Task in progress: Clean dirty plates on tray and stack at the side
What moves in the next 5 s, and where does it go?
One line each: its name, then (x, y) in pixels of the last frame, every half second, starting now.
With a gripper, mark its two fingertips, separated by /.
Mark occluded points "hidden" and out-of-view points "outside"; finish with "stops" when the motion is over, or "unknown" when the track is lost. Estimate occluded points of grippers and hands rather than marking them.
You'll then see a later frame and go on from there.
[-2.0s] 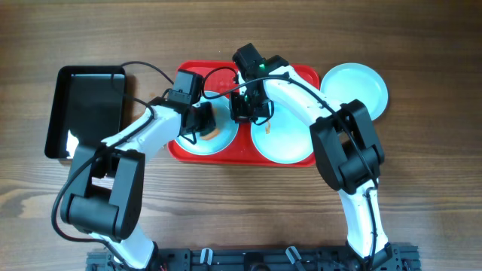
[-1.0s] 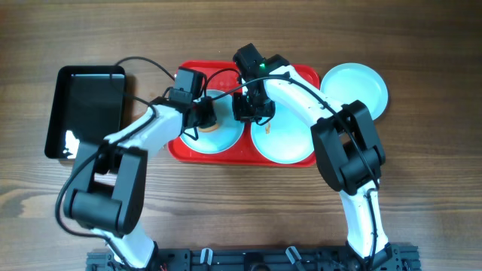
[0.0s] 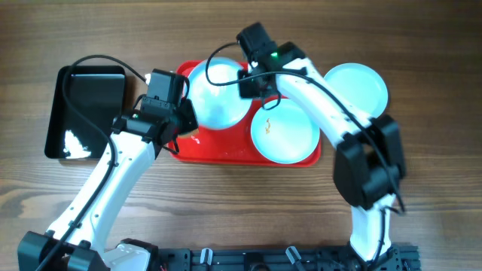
light blue plate: (219, 93) (261, 37) (260, 50) (237, 86) (225, 103) (215, 117) (211, 118) (238, 89) (270, 42) (280, 43) (307, 60)
green and orange sponge: (188, 126) (192, 129) (192, 129) (194, 128) (199, 125) (200, 123) (182, 116) (173, 109) (193, 129) stops
robot's left gripper: (183, 115)/(183, 115) (189, 120)/(189, 120) (189, 120)/(189, 120) (190, 117)/(190, 117) (196, 112)/(196, 112) (201, 116)/(201, 116) (173, 113)/(173, 113) (178, 113)/(178, 113) (191, 120)/(191, 120) stops
robot's right gripper: (252, 89)/(253, 89) (290, 21)/(291, 21) (289, 42)/(289, 42) (262, 93)/(263, 93) (247, 109)/(247, 109) (247, 114)/(247, 114) (242, 118)/(242, 118) (257, 90)/(257, 90) (307, 31)/(307, 31) (300, 25)/(300, 25) (362, 52)/(362, 52)

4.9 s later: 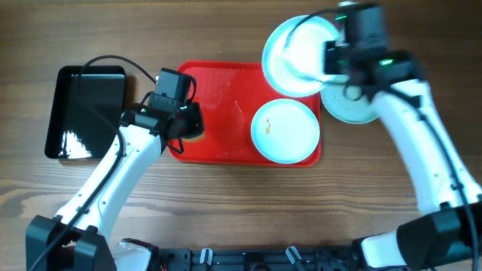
light blue plate: (303, 56) (324, 72) (345, 87) (354, 93) stops
light blue plate: (285, 131) (285, 131) (285, 131) (285, 131) (285, 131) (285, 131) (285, 131) (280, 127) (262, 121) (246, 116) (246, 117)
robot's right gripper: (340, 51)/(341, 51) (386, 87)/(386, 87) (381, 99)/(384, 101) (365, 81)/(376, 89) (300, 130)/(321, 140) (303, 143)/(313, 150) (305, 146)/(314, 152) (305, 149)/(311, 153) (272, 130)/(277, 133) (263, 136)/(280, 141) (265, 110)/(291, 109)

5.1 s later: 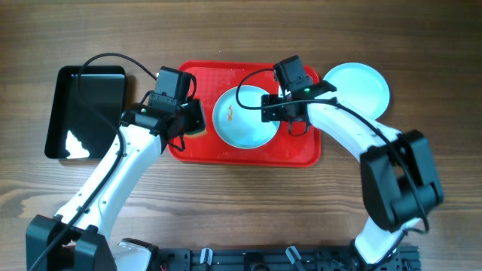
light blue plate: (246, 117) (242, 118) (235, 121) (234, 122) (234, 122) (233, 122) (231, 123) (232, 124) (232, 125) (275, 76) (281, 70)
green and orange sponge: (196, 126) (202, 121) (214, 113) (235, 114) (229, 117) (215, 111) (218, 116) (216, 125) (179, 95) (197, 117) (196, 125)
robot's left gripper: (193, 115)/(194, 115) (194, 113)/(194, 113) (215, 109)/(215, 109) (236, 111)/(237, 111) (236, 114)/(236, 114) (200, 112)/(200, 112) (219, 106)/(219, 106) (215, 126)/(215, 126) (172, 100)/(172, 100) (203, 114)/(203, 114) (191, 118)/(191, 118)
robot's right gripper: (265, 112)/(290, 111) (273, 116)/(274, 116) (266, 119)/(267, 119) (266, 119)/(266, 119) (266, 119)/(266, 120) (260, 122)/(260, 122) (263, 122)/(264, 122) (264, 122)/(264, 122) (263, 123)/(263, 123) (308, 71)/(308, 71) (322, 49)/(322, 49)

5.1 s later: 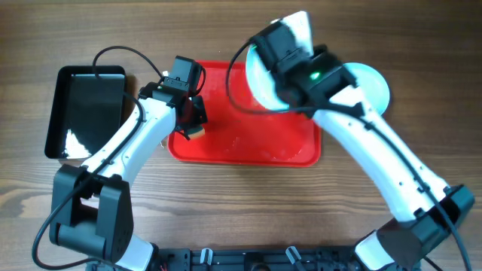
light blue plate: (280, 72) (255, 109) (235, 122) (234, 119) (232, 124) (235, 124) (236, 124) (234, 124) (243, 115) (287, 54) (317, 57)
green and orange sponge: (194, 125) (202, 121) (224, 119) (238, 115) (242, 110) (221, 107) (211, 110) (217, 123) (199, 109) (199, 117) (200, 120)
robot's left gripper: (191, 118)/(191, 118) (198, 114)/(198, 114) (224, 109)/(224, 109) (238, 112)/(238, 112) (248, 112)/(248, 112) (219, 117)/(219, 117) (213, 106)/(213, 106) (214, 127)/(214, 127) (179, 99)/(180, 99) (194, 112)/(195, 112) (196, 111)/(196, 111)
robot's right gripper: (312, 59)/(312, 59) (285, 114)/(285, 114) (260, 128)/(260, 128) (271, 125)/(271, 125) (265, 125)/(265, 125) (269, 128)/(269, 128) (271, 126)/(271, 126) (271, 126)/(271, 126) (274, 122)/(274, 122) (327, 42)/(327, 42) (343, 51)/(343, 51)

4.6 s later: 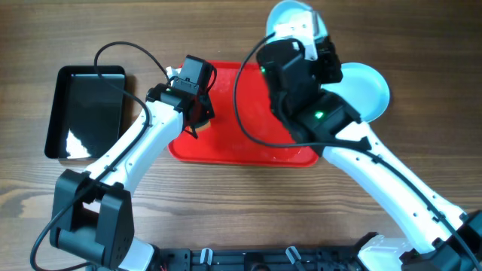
light blue plate: (297, 39) (322, 62) (347, 85) (354, 91) stops
green and orange sponge: (200, 120) (200, 120) (200, 120) (171, 113) (133, 108) (95, 121) (82, 124) stops
robot's left gripper: (195, 111)/(195, 111) (196, 111)/(196, 111) (196, 111)/(196, 111) (196, 111)/(196, 111) (105, 101)/(105, 101) (81, 125)/(93, 107) (81, 136)/(103, 102) stops
robot's right gripper: (329, 35)/(329, 35) (330, 68)/(331, 67) (385, 94)/(386, 94) (380, 107)/(391, 116) (321, 87)/(337, 95) (283, 97)/(303, 102) (333, 146)/(368, 151) (335, 152)/(375, 158) (343, 142)/(382, 139) (330, 144)/(366, 135) (340, 140)/(380, 135)

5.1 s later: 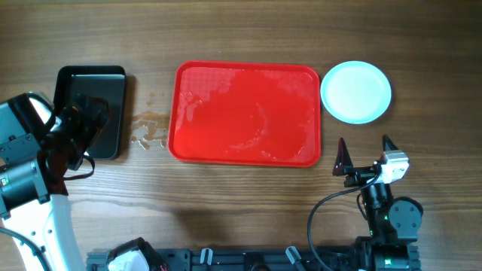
robot's left gripper: (85, 137)/(107, 103) (85, 137)/(107, 103) (85, 137)/(107, 103) (132, 141)/(163, 125) (143, 148)/(174, 144) (135, 141)/(174, 147) (123, 142)/(164, 144) (118, 144)/(159, 143) stops

